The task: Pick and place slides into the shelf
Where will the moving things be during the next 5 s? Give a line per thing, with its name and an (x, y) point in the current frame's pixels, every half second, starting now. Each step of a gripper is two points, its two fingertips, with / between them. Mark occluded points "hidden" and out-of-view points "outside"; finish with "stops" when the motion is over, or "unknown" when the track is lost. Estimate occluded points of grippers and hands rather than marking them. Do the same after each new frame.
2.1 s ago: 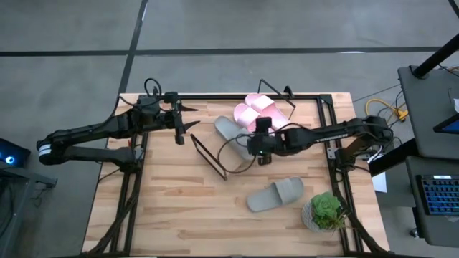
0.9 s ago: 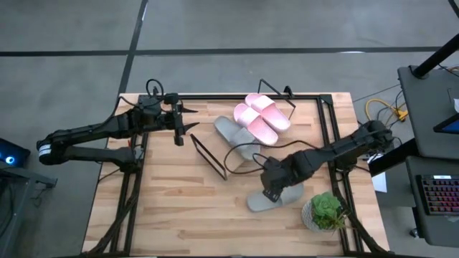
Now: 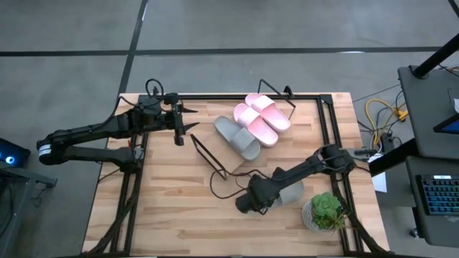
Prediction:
grey slide sandal: (276, 195) (276, 195) (277, 196) (278, 191) (273, 180) (263, 179) (253, 178) (246, 175) (246, 168) (245, 161) (245, 149)
robot's left gripper: (197, 111)/(198, 121) (197, 113)/(198, 122) (197, 113)/(198, 123) (197, 113)/(198, 123) (199, 117)/(199, 127) (209, 136)/(205, 146) (218, 137)/(215, 147) (222, 146)/(218, 155) (222, 148)/(220, 152) (223, 144)/(222, 145) (220, 137)/(220, 138)
robot's right gripper: (272, 194)/(278, 186) (278, 192)/(284, 184) (283, 188)/(284, 187) (277, 174)/(277, 174) (274, 157)/(274, 157) (246, 169)/(246, 169) (243, 165)/(243, 165) (240, 158)/(240, 158) (239, 154)/(239, 154) (242, 149)/(242, 148) (255, 138)/(257, 128)

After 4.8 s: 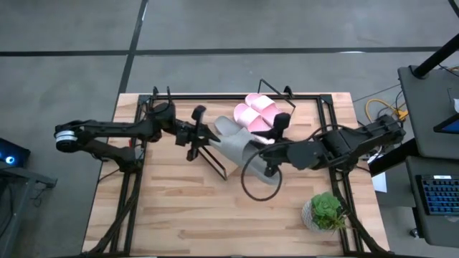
grey slide sandal: (245, 156) (245, 139) (246, 121) (246, 121) (245, 122) (245, 122) (252, 119) (247, 140) (246, 138) (244, 135) (243, 134)
robot's left gripper: (220, 140)/(220, 141) (219, 126)/(219, 127) (219, 121)/(219, 121) (220, 123)/(220, 124) (220, 124)/(220, 125) (220, 123)/(220, 126) (207, 123)/(207, 132) (205, 126)/(204, 140) (216, 130)/(214, 144) (224, 132)/(223, 144) (223, 138)/(223, 141)
robot's right gripper: (251, 141)/(252, 134) (259, 138)/(261, 127) (264, 138)/(266, 123) (265, 131)/(267, 117) (264, 131)/(266, 117) (265, 124)/(266, 122) (273, 120)/(274, 119) (260, 141)/(260, 139) (256, 137)/(256, 135) stops

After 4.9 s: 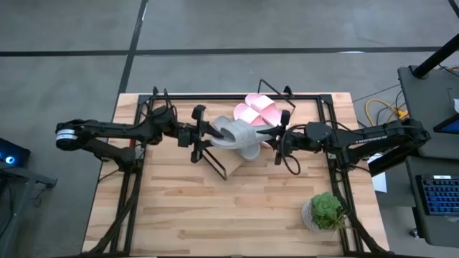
grey slide sandal: (244, 135) (241, 129) (228, 108) (229, 109) (233, 108) (234, 108) (236, 111) (237, 117) (234, 117) (227, 123) (224, 134)
robot's left gripper: (223, 137)/(223, 143) (222, 133)/(222, 134) (215, 116)/(216, 117) (224, 121)/(224, 121) (230, 122)/(230, 122) (230, 123)/(230, 124) (231, 123)/(231, 124) (230, 123)/(230, 126) (210, 117)/(212, 125) (188, 113)/(191, 122) (181, 112)/(185, 121)
robot's right gripper: (256, 134)/(256, 132) (256, 134)/(257, 128) (256, 125)/(260, 115) (246, 118)/(249, 108) (240, 119)/(241, 109) (240, 116)/(241, 107) (242, 111)/(242, 104) (239, 109)/(239, 109) (239, 107)/(239, 107) (226, 114)/(226, 114) (229, 126)/(229, 126)

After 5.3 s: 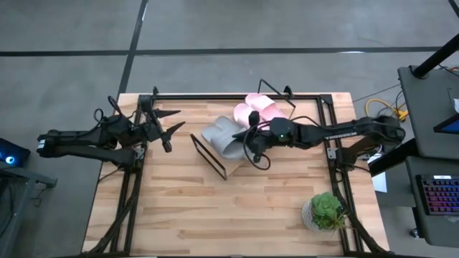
grey slide sandal: (226, 142) (223, 149) (221, 150) (219, 151) stops
robot's left gripper: (179, 111)/(183, 120) (180, 111)/(184, 121) (184, 113)/(187, 122) (185, 113)/(189, 123) (185, 113)/(189, 123) (185, 116)/(188, 125) (190, 139)/(190, 145) (179, 146)/(179, 146) (176, 147)/(176, 147) (181, 151)/(181, 151) (181, 152)/(181, 152)
robot's right gripper: (233, 137)/(233, 137) (231, 144)/(231, 144) (227, 149)/(227, 149) (230, 154)/(228, 147) (232, 160)/(230, 149) (233, 136)/(234, 127) (241, 138)/(242, 130) (239, 141)/(239, 135) (239, 141)/(240, 135) (239, 140)/(240, 135) (242, 142)/(242, 139)

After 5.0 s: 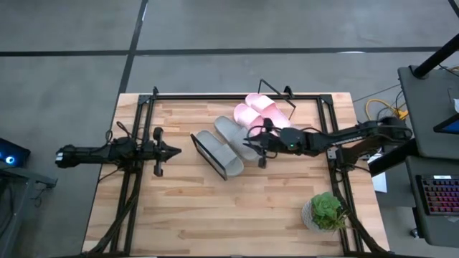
robot's right gripper: (242, 142)/(242, 139) (266, 150)/(266, 150) (283, 142)/(283, 142) (288, 149)/(288, 149) (290, 150)/(290, 150) stops

